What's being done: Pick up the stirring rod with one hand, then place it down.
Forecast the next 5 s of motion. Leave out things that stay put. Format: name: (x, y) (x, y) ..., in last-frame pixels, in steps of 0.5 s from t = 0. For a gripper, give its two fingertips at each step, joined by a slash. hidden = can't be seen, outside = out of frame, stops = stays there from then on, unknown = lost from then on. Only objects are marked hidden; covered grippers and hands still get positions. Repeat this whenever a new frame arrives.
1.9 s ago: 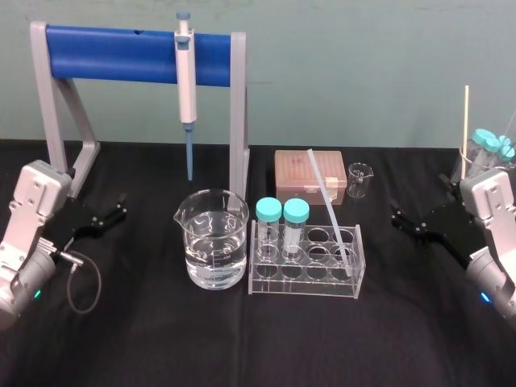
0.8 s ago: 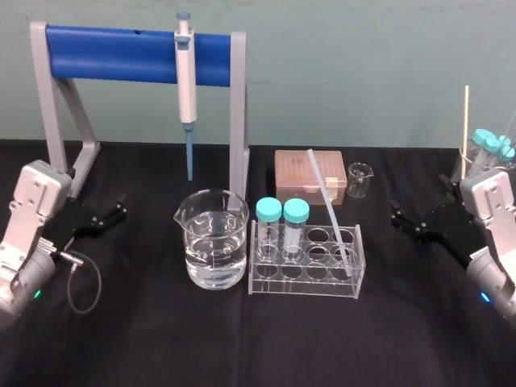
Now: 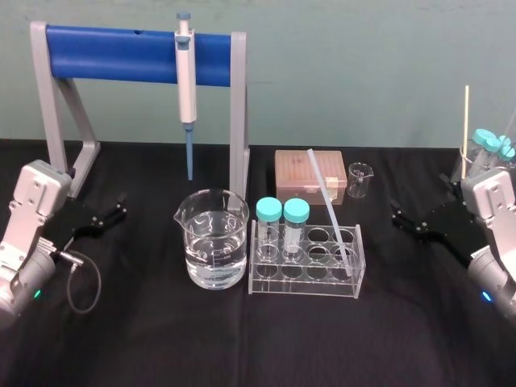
robot's right gripper: (391, 199)/(436, 177) (378, 186)/(420, 168) (343, 175)/(381, 155) (314, 173)/(350, 150) (296, 172)/(331, 148) (294, 177)/(329, 155) (297, 182)/(332, 161) (300, 188)/(336, 166) (301, 188)/(336, 166) (305, 184)/(330, 169) (316, 179)/(323, 174)

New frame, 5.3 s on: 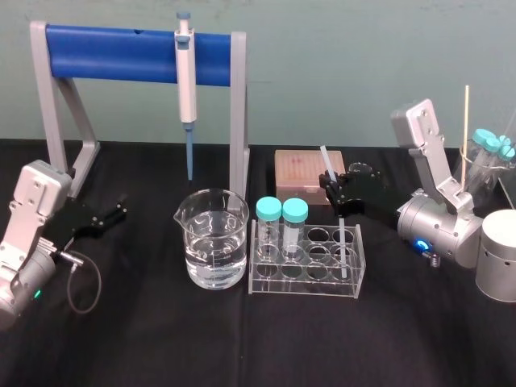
white translucent stirring rod: (337, 212) (338, 207) (335, 194) (344, 163) (365, 131) (374, 127) (372, 130) (370, 132) (368, 132) stops
robot's right gripper: (318, 178)/(322, 176) (318, 173)/(322, 171) (315, 160)/(319, 158) (324, 131)/(328, 129) (351, 91)/(356, 89) (360, 91)/(364, 89) (357, 93)/(361, 91) (355, 95)/(359, 93) (352, 95)/(357, 93) stops

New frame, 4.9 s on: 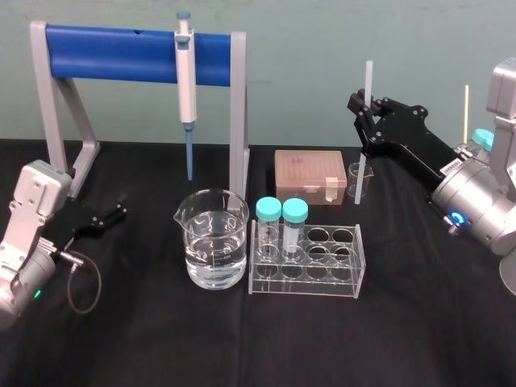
white translucent stirring rod: (364, 132) (366, 133) (367, 133) (368, 134) (363, 145) (358, 156) (354, 168) (348, 174) (342, 178) (338, 186) (336, 193)
robot's right gripper: (349, 96)/(354, 94) (350, 96)/(354, 94) (351, 95)/(355, 93) (352, 97)/(356, 95) (351, 99)/(355, 97) (346, 105)/(350, 103) (336, 137)/(340, 135) (331, 140)/(335, 138) (325, 144)/(329, 142) (321, 153)/(325, 151) (317, 161)/(321, 159)

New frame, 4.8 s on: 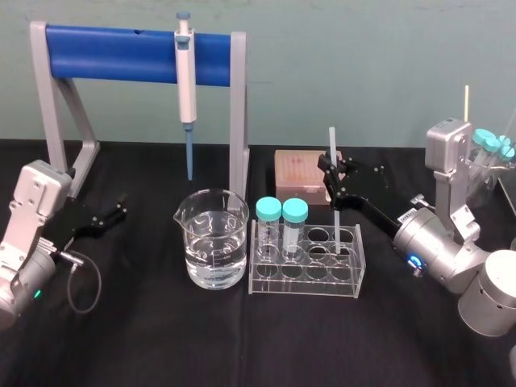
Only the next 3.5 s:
white translucent stirring rod: (336, 191) (336, 196) (335, 200) (336, 203) (336, 207) (336, 210) stops
robot's right gripper: (318, 157)/(322, 155) (317, 165)/(321, 163) (317, 168)/(321, 166) (317, 170)/(321, 168) (311, 171)/(325, 164) (301, 175)/(333, 159) (300, 172)/(339, 152) (364, 129)/(411, 116)

